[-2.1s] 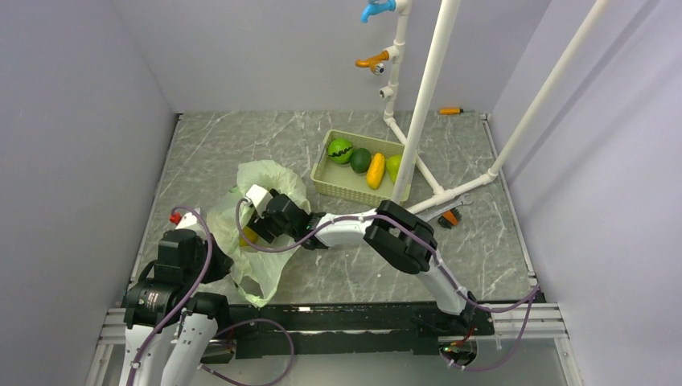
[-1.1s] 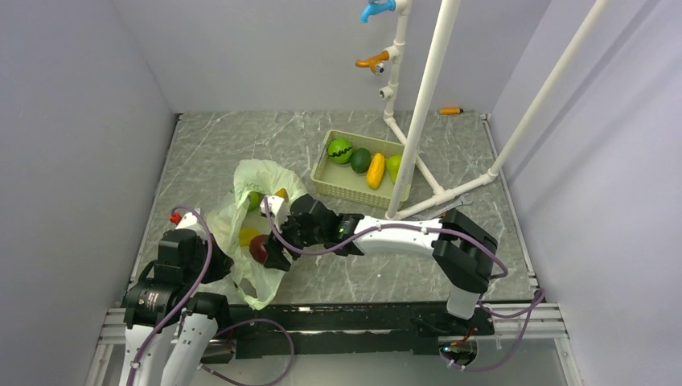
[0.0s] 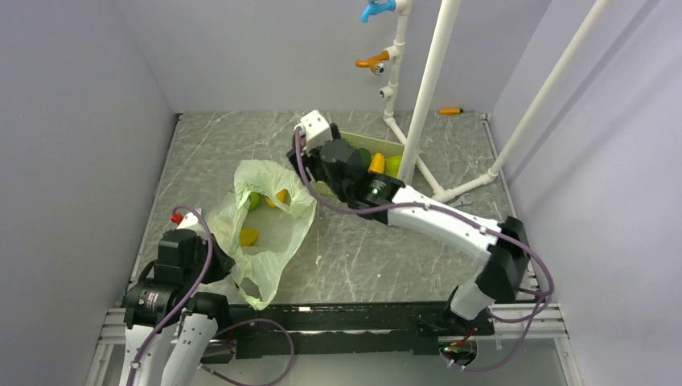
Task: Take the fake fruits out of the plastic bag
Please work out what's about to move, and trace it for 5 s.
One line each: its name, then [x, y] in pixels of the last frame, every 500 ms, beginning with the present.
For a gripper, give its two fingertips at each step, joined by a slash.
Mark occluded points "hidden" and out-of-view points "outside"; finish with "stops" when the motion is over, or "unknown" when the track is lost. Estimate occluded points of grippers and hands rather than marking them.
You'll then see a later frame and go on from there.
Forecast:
robot's right gripper: [299, 158]/[323, 142] [325, 161]/[346, 153] [324, 173]/[345, 168] [322, 175]/[344, 170] [320, 162]/[344, 155] [269, 215]/[283, 193] [262, 243]/[270, 226] [257, 221]/[271, 201] [259, 206]/[276, 186] [264, 194]/[277, 181] [267, 202]/[269, 200]

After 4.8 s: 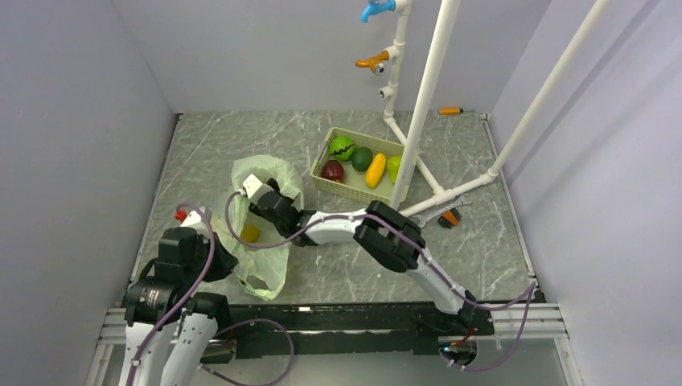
slim yellow mango: hidden [262, 200] hidden hidden hidden [257, 212] [265, 209] [310, 152] hidden [358, 178] hidden
robot's right gripper: [266, 202]/[278, 189] [263, 218]/[263, 218] [260, 215]/[270, 205] [263, 210]/[277, 197] [264, 211]/[275, 200] [265, 225]/[275, 212] [272, 228]/[280, 211] [308, 164]/[324, 155] [344, 173]/[358, 167] [348, 178]/[361, 172] [341, 179]/[363, 169]

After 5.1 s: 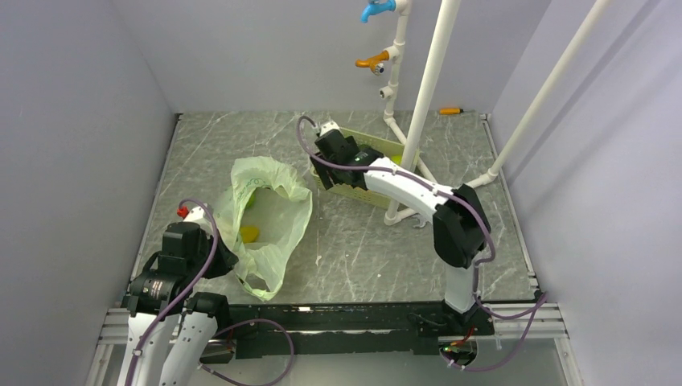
pale green plastic bag: [261, 224] [261, 224] [262, 223] [267, 225] [263, 230] [259, 234] [258, 234] [255, 237] [256, 234] [263, 226] [265, 227]
yellow starfruit: [248, 234] [248, 234] [248, 234] hidden hidden hidden hidden [263, 262] hidden hidden [275, 198]
round bright green fruit: [248, 198] [248, 198] hidden hidden [261, 242] [257, 240] [253, 234] [248, 221] [249, 217] [254, 213] [255, 214]
robot's left gripper: [236, 258]/[236, 258] [236, 258]/[236, 258] [237, 255]/[237, 255] [240, 241]/[240, 241] [242, 264]/[242, 264] [229, 259]/[229, 259] [227, 260]/[227, 260] [227, 262]/[227, 262] [230, 265]/[230, 265] [239, 271]/[239, 271] [244, 274]/[244, 274]
robot's right gripper: [330, 179]/[352, 167] [261, 211]/[276, 194] [256, 233]/[265, 222] [246, 227]/[262, 210] [261, 254]/[275, 231] [269, 275]/[281, 251] [262, 268]/[274, 242] [251, 279]/[258, 251] [257, 257]/[265, 240] [262, 221]/[275, 205] [260, 223]/[269, 205]

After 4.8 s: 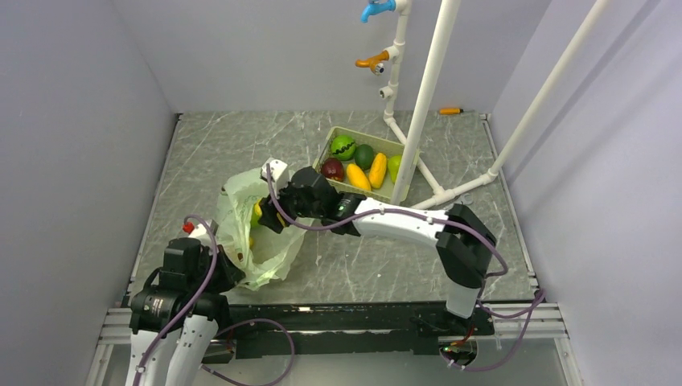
yellow starfruit: [267, 212] [293, 167] hidden hidden [347, 162] stops
robot's right gripper: [259, 220]/[270, 204] [275, 182]/[291, 166] [337, 151]/[354, 145] [342, 167]/[364, 156] [307, 165]/[334, 149] [259, 218]/[268, 206] [248, 233]/[258, 221] [233, 218]/[254, 198] [238, 222]/[254, 205] [240, 223]/[256, 204] [250, 222]/[263, 200]

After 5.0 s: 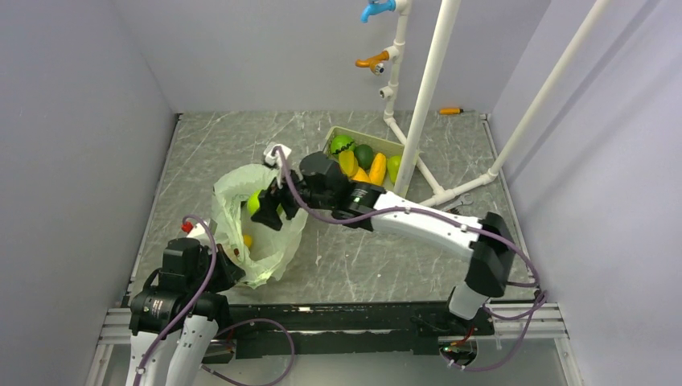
slim yellow mango: [360, 179] hidden [373, 188] stops
round bright green fruit: [261, 205] hidden hidden hidden [369, 166] stops
plump yellow mango: [244, 243] [244, 243] [244, 243] [244, 243] [244, 243] [242, 243] [241, 244] [242, 245] hidden hidden [246, 223]
robot's right gripper: [253, 215]/[268, 193] [323, 156]/[347, 146] [355, 161]/[375, 152] [346, 164]/[371, 152] [259, 198]/[278, 175] [250, 240]/[255, 230] [238, 259]/[248, 236] [227, 268]/[233, 246] [226, 266]/[230, 256] [244, 238]/[249, 229] [256, 232]/[262, 222]

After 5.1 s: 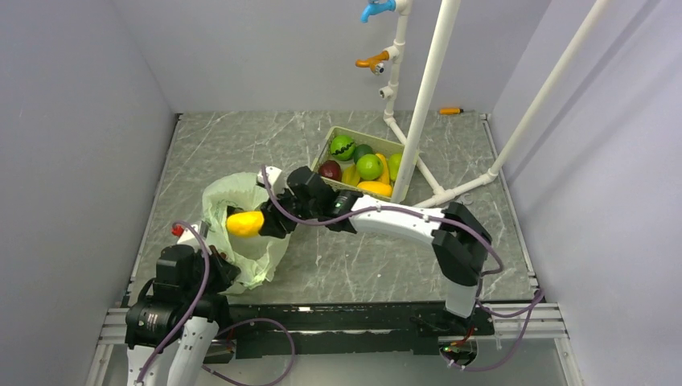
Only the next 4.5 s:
pale green plastic bag: [247, 230] [249, 229] [255, 228] [271, 230] [286, 239] [282, 248] [285, 250] [286, 251] [286, 251] [294, 253]
plump yellow mango: [246, 223] [303, 165] [328, 133] hidden hidden [341, 152] stops
dark purple mangosteen: hidden hidden hidden hidden hidden [291, 253] hidden hidden hidden [285, 215]
dark brown fruit: [232, 211] [229, 210] [230, 210] hidden hidden [282, 229] hidden hidden hidden hidden
robot's left gripper: [238, 269]/[238, 269] [237, 268]/[237, 268] [243, 270]/[243, 270] [272, 229]/[272, 229] [279, 274]/[279, 274] [260, 293]/[260, 293] [259, 299]/[259, 299] [262, 296]/[262, 296] stops
robot's right gripper: [262, 230]/[268, 220] [310, 181]/[321, 172] [340, 160]/[351, 157] [337, 167]/[364, 159] [314, 165]/[344, 150] [268, 246]/[275, 228] [269, 264]/[279, 242] [278, 255]/[290, 234] [274, 245]/[286, 225] [274, 230]/[288, 207]

